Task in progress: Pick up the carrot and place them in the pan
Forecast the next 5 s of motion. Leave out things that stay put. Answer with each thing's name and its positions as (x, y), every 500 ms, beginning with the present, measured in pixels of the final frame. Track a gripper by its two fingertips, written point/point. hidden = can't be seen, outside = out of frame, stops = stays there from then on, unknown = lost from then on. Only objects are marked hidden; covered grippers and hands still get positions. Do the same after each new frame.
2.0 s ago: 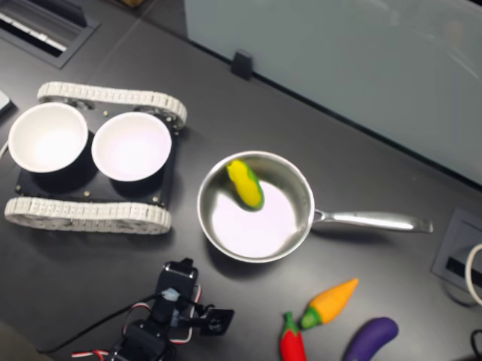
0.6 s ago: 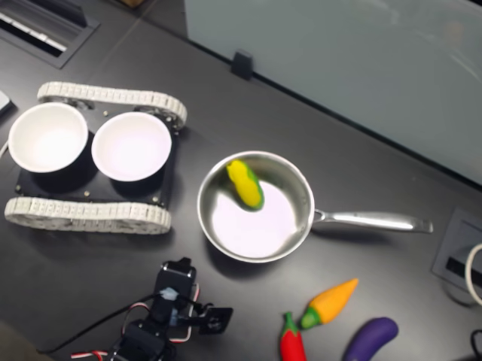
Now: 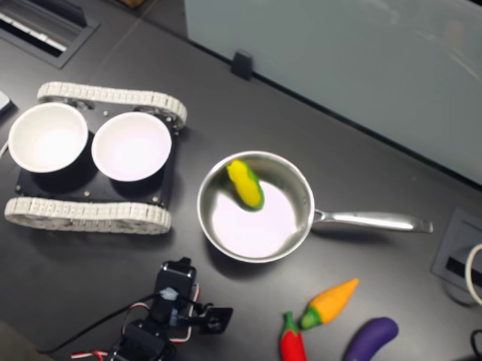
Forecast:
robot's right gripper: (191, 254)/(190, 255) (189, 257)/(188, 258) (198, 262)/(197, 263) (219, 266)/(218, 268) (257, 274)/(255, 274) (300, 282)/(292, 285) (338, 290)/(322, 294) (387, 286)/(338, 302) (393, 294)/(336, 314) (384, 291)/(325, 318) (355, 292)/(300, 321)

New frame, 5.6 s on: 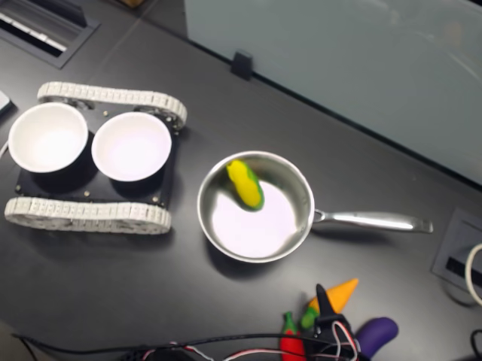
orange toy carrot: (329, 303) (329, 303) (329, 303) (329, 302) (327, 298) (322, 311) (333, 312) (351, 309) (369, 290) (349, 254) (300, 217)
robot's right gripper: (349, 301)/(296, 328) (352, 303)/(301, 328) (347, 296)/(304, 320) (347, 296)/(318, 315) (323, 308)/(318, 312) (311, 309)/(307, 312) (324, 302)/(319, 304) (346, 299)/(341, 300) (395, 286)/(389, 286) (377, 244)/(372, 245) (318, 207)/(314, 209)

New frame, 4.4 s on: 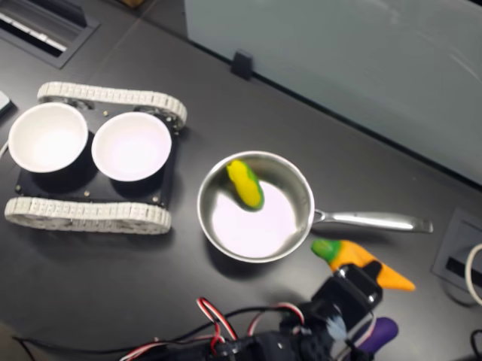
orange toy carrot: (359, 262) (309, 220) (267, 205) (250, 208) (254, 221) (256, 229) stops
robot's right gripper: (384, 254)/(378, 255) (330, 212)/(326, 214) (286, 200)/(284, 202) (272, 203)/(265, 209) (291, 175)/(256, 208) (290, 163)/(247, 207) (262, 183)/(248, 197) (203, 206)/(203, 207) (175, 228)/(175, 229) (182, 241)/(182, 242) (189, 253)/(188, 254)

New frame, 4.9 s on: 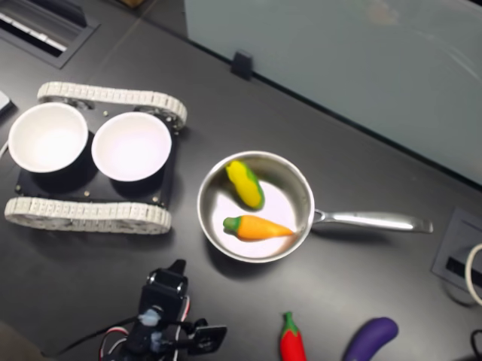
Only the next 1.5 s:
robot's right gripper: (188, 251)/(187, 252) (195, 258)/(194, 259) stops

